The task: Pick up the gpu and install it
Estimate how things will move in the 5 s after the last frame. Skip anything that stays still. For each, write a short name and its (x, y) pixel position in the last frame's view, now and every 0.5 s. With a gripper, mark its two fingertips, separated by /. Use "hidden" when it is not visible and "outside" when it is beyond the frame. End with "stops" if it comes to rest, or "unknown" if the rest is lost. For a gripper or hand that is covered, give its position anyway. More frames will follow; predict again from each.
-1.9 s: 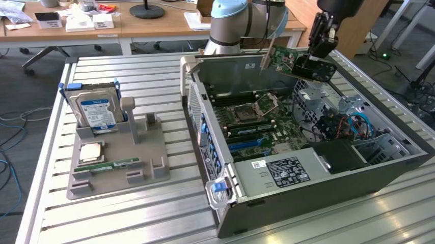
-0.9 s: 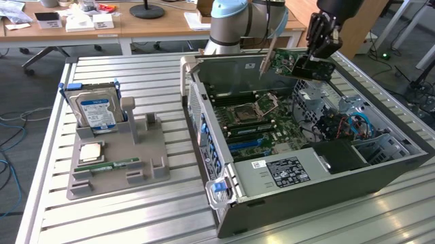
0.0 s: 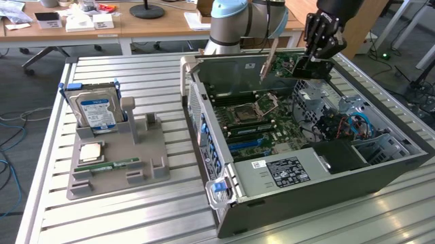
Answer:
green graphics card with black cooler: (298, 65) (298, 65) (298, 66) (298, 67) (298, 68) (298, 68) (297, 69) (296, 70) (296, 70) (294, 70) (291, 71)
gripper: (305, 63)/(308, 68) (305, 64)/(308, 68) (304, 64)/(308, 68) (304, 64)/(308, 68) (305, 65)/(308, 69) (305, 65)/(308, 70) (303, 66)/(307, 70) (303, 66)/(306, 71) (302, 66)/(306, 71) (300, 67)/(303, 71) (296, 67)/(299, 71)

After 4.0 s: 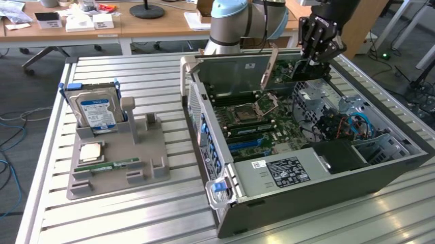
green graphics card with black cooler: (296, 70) (294, 70) (291, 71) (288, 72) (285, 73) (285, 73) (285, 74) (284, 75) (283, 77) stops
gripper: (302, 66)/(306, 71) (300, 67)/(303, 71) (296, 67)/(299, 71) (294, 67)/(297, 72) (292, 69)/(296, 73) (291, 70)/(295, 75) (291, 71)/(295, 75) (291, 71)/(294, 76) (290, 73)/(293, 77) stops

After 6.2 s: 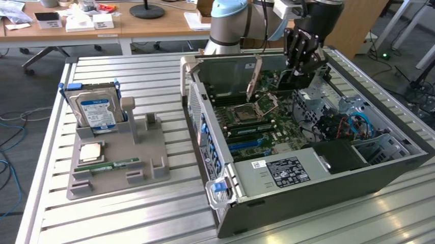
green graphics card with black cooler: (281, 80) (280, 80) (280, 80) (280, 81) (279, 81) (279, 81) (279, 82) (279, 83) (278, 85) (277, 87) (276, 89)
gripper: (288, 76)/(291, 81) (288, 77)/(291, 81) (288, 77)/(291, 81) (288, 77)/(291, 81) (287, 77)/(290, 81) (287, 77)/(290, 81) (287, 78)/(291, 82) (287, 79)/(290, 83) (286, 81)/(289, 85) (285, 83)/(288, 87) (284, 85)/(287, 89)

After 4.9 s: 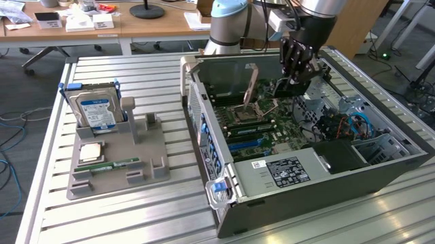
green graphics card with black cooler: (277, 89) (275, 91) (274, 92) (273, 94) (274, 95) (275, 96) (275, 97) (276, 99) (276, 101) (275, 102) (272, 105)
gripper: (284, 84)/(288, 89) (283, 87)/(286, 91) (282, 89)/(285, 93) (281, 90)/(284, 95) (281, 91)/(284, 95) (282, 92)/(285, 97) (284, 94)/(287, 99) (285, 97)/(289, 101) (285, 97)/(288, 102) (283, 98)/(286, 103) (281, 101)/(284, 105)

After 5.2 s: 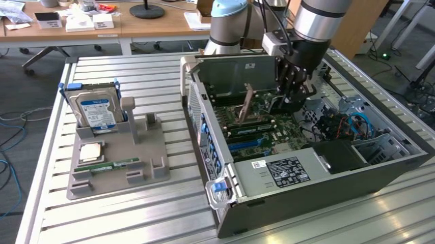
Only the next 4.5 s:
green graphics card with black cooler: (271, 106) (269, 108) (266, 110) (264, 112) (263, 114) (262, 115) (261, 116) (261, 117) stops
gripper: (280, 102)/(283, 107) (277, 104)/(280, 109) (275, 106)/(278, 111) (272, 108)/(275, 112) (271, 109)/(273, 114) (270, 110)/(273, 115) (270, 111)/(272, 116) (269, 113)/(272, 117) (269, 114)/(271, 119) (267, 116)/(270, 120)

